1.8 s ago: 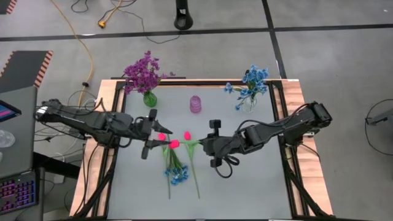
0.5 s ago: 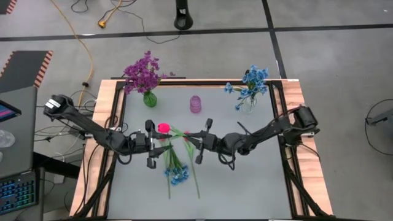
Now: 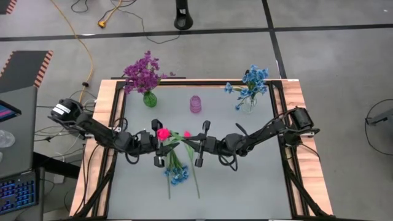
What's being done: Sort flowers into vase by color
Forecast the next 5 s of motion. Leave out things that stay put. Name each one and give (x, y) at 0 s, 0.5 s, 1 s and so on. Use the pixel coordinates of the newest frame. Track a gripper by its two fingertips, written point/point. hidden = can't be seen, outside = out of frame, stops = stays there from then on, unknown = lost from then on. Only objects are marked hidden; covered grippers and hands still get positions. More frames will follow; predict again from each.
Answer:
pink tulip: (179, 138) (179, 139) (178, 139) (179, 138) (186, 129) (194, 110) (192, 91) stops
robot's left gripper: (179, 134)/(179, 142) (185, 134)/(186, 139) (185, 136)/(185, 137) (185, 134)/(185, 134) (195, 129)/(195, 129) (199, 104)/(199, 104) (195, 84)/(195, 84) (194, 83)/(194, 83) (195, 83)/(195, 83) (196, 87)/(196, 87) (195, 87)/(195, 87)
robot's right gripper: (182, 139)/(182, 138) (182, 140)/(182, 138) (182, 140)/(182, 138) (184, 142)/(186, 134) (201, 147)/(202, 138) (204, 146)/(206, 137) stops

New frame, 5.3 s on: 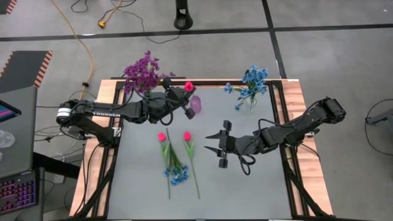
robot's left gripper: (195, 88)/(195, 88) (192, 83)/(192, 83) (191, 79)/(192, 80) (190, 79)/(194, 83) (182, 84)/(186, 89) (177, 108)/(179, 114) (176, 129)/(177, 136) (175, 136)/(176, 143) stops
robot's right gripper: (205, 146)/(206, 138) (205, 146)/(206, 138) (205, 146)/(206, 138) (205, 146)/(206, 138) (205, 146)/(206, 138) (205, 147)/(206, 139) (204, 156)/(206, 148) (194, 166)/(197, 160) (189, 160)/(193, 155) (191, 159)/(195, 154) (188, 157)/(192, 153)

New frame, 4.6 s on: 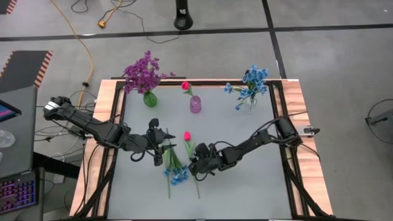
pink tulip: (192, 161) (192, 161) (194, 159) (195, 157) (198, 152) (201, 146) (202, 146) (205, 149) (210, 145) (207, 144) (204, 143)
robot's left gripper: (175, 138)/(176, 144) (175, 138)/(176, 144) (175, 138)/(176, 144) (175, 137)/(175, 144) (164, 137)/(165, 144) (161, 141)/(162, 148) (182, 158)/(183, 164) (190, 156)/(190, 163) (193, 147)/(194, 154) (199, 138)/(200, 145) (200, 137)/(200, 144)
robot's right gripper: (190, 159)/(194, 154) (188, 157)/(192, 153) (191, 155)/(191, 154) (191, 154)/(191, 154) (189, 144)/(190, 144) (198, 140)/(199, 140) (200, 145)/(200, 144) (201, 149)/(201, 148) (209, 147)/(209, 146) (209, 145)/(209, 145) (204, 144)/(204, 143)

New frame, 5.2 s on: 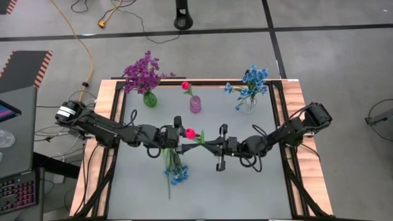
pink tulip: (203, 142) (200, 141) (200, 141) (198, 132) (193, 113) (189, 95) (188, 89) (188, 88) (189, 88) (192, 90) (194, 93)
robot's left gripper: (200, 137)/(200, 144) (200, 136)/(200, 141) (200, 138)/(200, 138) (198, 133)/(198, 133) (193, 110)/(193, 110) (190, 90)/(190, 90) (188, 85)/(188, 85) (188, 85)/(188, 85) (188, 84)/(188, 84) (192, 85)/(192, 85) (196, 90)/(196, 90)
robot's right gripper: (201, 143)/(201, 143) (199, 141)/(199, 141) (199, 142)/(199, 140) (199, 141)/(202, 132) (198, 146)/(201, 136) (199, 149)/(201, 139) stops

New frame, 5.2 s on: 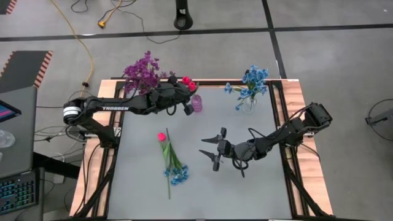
robot's left gripper: (195, 89)/(196, 90) (188, 91)/(191, 96) (180, 110)/(182, 116) (164, 136)/(168, 141) (160, 149)/(164, 153) (161, 152)/(165, 156) (162, 151)/(167, 154) (163, 150)/(168, 153) (164, 150)/(169, 153) (161, 152)/(165, 154) (163, 152)/(164, 152)

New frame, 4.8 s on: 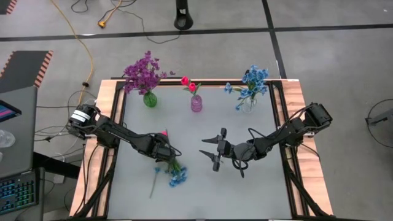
pink tulip: (158, 161) (161, 159) (179, 139) (194, 119) (196, 101) (195, 90) (198, 89) (197, 86) (196, 84) (195, 82) (194, 80)
robot's left gripper: (162, 152)/(164, 153) (168, 153)/(168, 153) (187, 138)/(187, 138) (200, 114)/(200, 114) (201, 95)/(201, 95) (200, 85)/(200, 85) (202, 83)/(202, 83) (202, 83)/(202, 83) (200, 81)/(200, 81) (199, 82)/(199, 82) (197, 79)/(197, 79)

